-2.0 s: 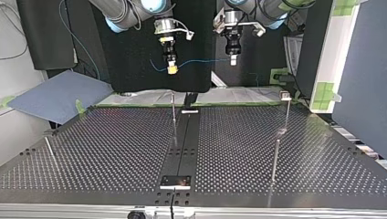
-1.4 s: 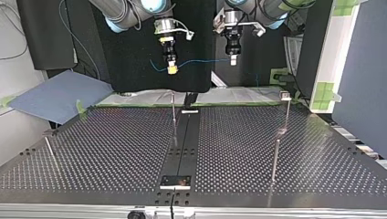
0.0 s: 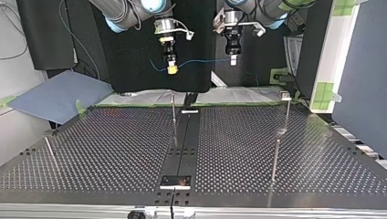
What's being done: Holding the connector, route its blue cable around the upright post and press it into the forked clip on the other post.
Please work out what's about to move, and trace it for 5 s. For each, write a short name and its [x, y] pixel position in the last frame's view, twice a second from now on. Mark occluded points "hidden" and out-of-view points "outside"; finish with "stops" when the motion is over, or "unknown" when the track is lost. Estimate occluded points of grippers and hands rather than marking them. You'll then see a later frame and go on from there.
robot's right gripper: [173, 70] [173, 70] [173, 70] [173, 70] [173, 70] [173, 70] [173, 70] [175, 68] [178, 64] stops

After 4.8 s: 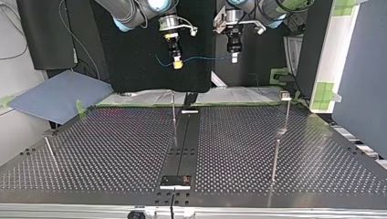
thin blue cable: [218, 59] [221, 63] [224, 84] [228, 103] [235, 113] [241, 120] [245, 127] [247, 141] [248, 152] [247, 157] [245, 156]
robot's left gripper: [234, 60] [237, 69] [257, 88] [269, 105] [283, 125] [302, 125] [318, 131] [318, 155] [318, 165] [325, 172] [301, 167]
robot's right gripper: [178, 64] [185, 63] [179, 84] [177, 102] [188, 111] [191, 121] [194, 132] [190, 143] [186, 149] [183, 149] [182, 147]

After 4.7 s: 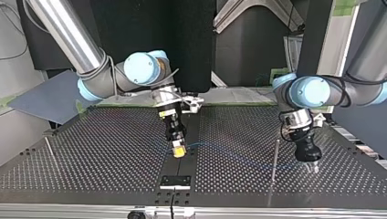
thin blue cable: [246, 159] [244, 154] [242, 149] [240, 145] [237, 142] [233, 132] [229, 126] [227, 123] [225, 120] [224, 116] [223, 113]
robot's left gripper: [315, 170] [294, 166] [290, 165] [285, 159] [286, 158] stops
robot's right gripper: [181, 149] [182, 145] [184, 132] [187, 120] [185, 107] [183, 86] [174, 74] [162, 72] [158, 69] [156, 67] [155, 67]

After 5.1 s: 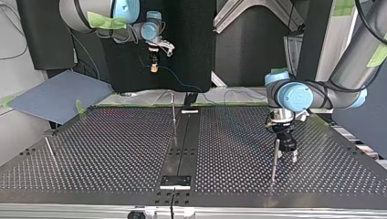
thin blue cable: [223, 113] [222, 108] [221, 104] [221, 99] stops
robot's left gripper: [288, 158] [289, 157] [287, 154] [293, 149] [304, 130] [322, 134] [347, 136] [338, 129] [304, 125] stops
robot's right gripper: [155, 68] [147, 71] [139, 75] [138, 76] [137, 76] [138, 76] [138, 77] [140, 77] stops

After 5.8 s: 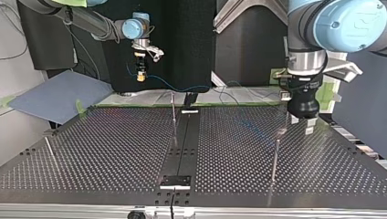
thin blue cable: [221, 96] [221, 96] [221, 95] [222, 95] [222, 94] [222, 93] [222, 94] [222, 94] [222, 94] [222, 97] [221, 104]
robot's left gripper: [303, 126] [305, 136] [293, 143] [272, 143] [255, 123] [267, 126] [268, 124] [262, 126] [260, 129] [252, 134] [252, 150]

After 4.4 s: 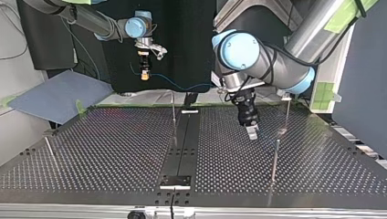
thin blue cable: [223, 95] [222, 103] [221, 110] [221, 118] [222, 125] [223, 129] [222, 126] [221, 123] [221, 119] [221, 115] [220, 112]
robot's left gripper: [255, 133] [252, 147] [252, 160] [247, 164] [255, 175] [255, 174] [248, 158] [240, 148] [239, 138] [234, 128] [226, 118]

